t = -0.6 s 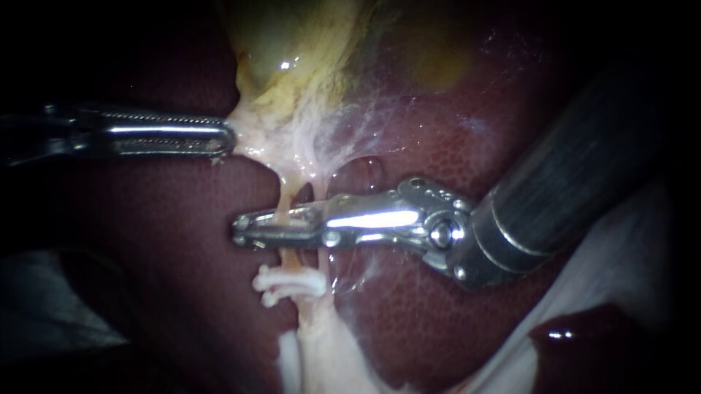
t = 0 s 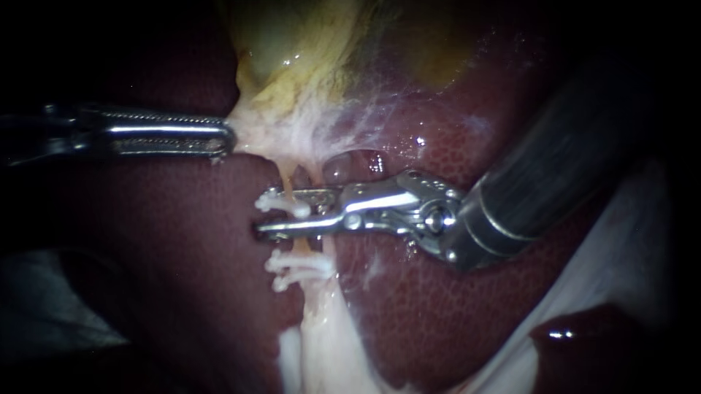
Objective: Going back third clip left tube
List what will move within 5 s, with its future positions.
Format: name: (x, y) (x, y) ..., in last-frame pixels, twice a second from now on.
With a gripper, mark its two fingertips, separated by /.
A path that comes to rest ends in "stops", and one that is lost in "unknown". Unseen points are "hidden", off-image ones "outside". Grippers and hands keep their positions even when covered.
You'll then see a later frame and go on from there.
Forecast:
white surgical clip: (283, 204) (292, 205) (299, 206) (292, 209) (282, 213) (285, 211) (288, 210) (285, 205) stops
right gripper: (266, 194)/(256, 230) (312, 196)/(304, 243) (345, 198)/(340, 255) (320, 199)/(311, 256) (286, 199)/(272, 255) (270, 200)/(257, 255) (279, 201)/(270, 256) (312, 204)/(301, 259) (333, 205)/(324, 264) (380, 196)/(378, 262) (418, 188)/(421, 260)

